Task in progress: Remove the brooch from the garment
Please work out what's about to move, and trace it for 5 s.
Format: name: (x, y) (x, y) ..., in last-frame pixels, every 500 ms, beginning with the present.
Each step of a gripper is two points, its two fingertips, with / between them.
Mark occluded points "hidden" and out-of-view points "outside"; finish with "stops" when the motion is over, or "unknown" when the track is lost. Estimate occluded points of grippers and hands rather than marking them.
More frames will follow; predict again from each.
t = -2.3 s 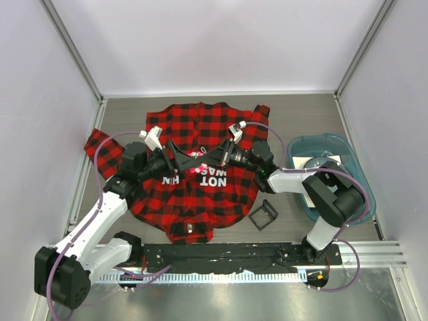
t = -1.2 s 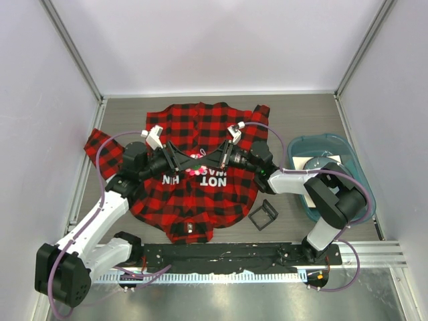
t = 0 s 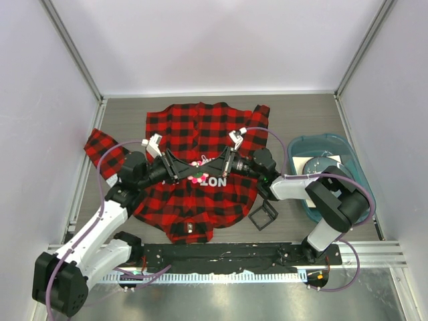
pink flower brooch: (198, 172) (200, 173) (202, 176) (202, 178) (203, 181) (201, 181) (200, 181) (201, 182) (201, 184) stops
robot's left gripper: (196, 169)/(197, 168) (200, 170)/(201, 169) (201, 175)/(202, 174) (202, 175)/(202, 174) (202, 180)/(203, 178) (201, 179)/(201, 178) (200, 179)/(201, 178) (201, 181)/(202, 179) (201, 183)/(202, 181) stops
robot's right gripper: (199, 167)/(199, 167) (201, 169)/(201, 169) (202, 173)/(202, 173) (203, 174)/(203, 174) (203, 177)/(203, 177) (202, 177)/(202, 177) (202, 177)/(202, 177) (202, 179)/(202, 179) stops

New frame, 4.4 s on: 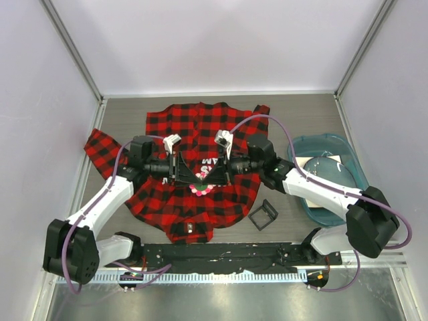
pink flower brooch: (201, 185) (200, 186) (200, 187) (201, 186) (206, 183) (231, 186) (254, 206) (261, 214) (263, 213) (265, 216) (261, 218)
robot's left gripper: (200, 183)/(201, 181) (200, 184)/(201, 182) (198, 187)/(201, 185) (198, 187)/(202, 186) (189, 184)/(196, 182) (193, 176)/(199, 172) (215, 179)/(222, 175) (215, 182)/(221, 178) (202, 179)/(208, 175) stops
robot's right gripper: (203, 181)/(203, 180) (202, 181)/(202, 181) (201, 184)/(201, 184) (200, 183)/(201, 183) (204, 181)/(204, 181) (234, 183)/(235, 183) (261, 202)/(261, 202) (262, 211)/(262, 211) (263, 208)/(264, 208) (262, 213)/(266, 209) (248, 222)/(259, 214)

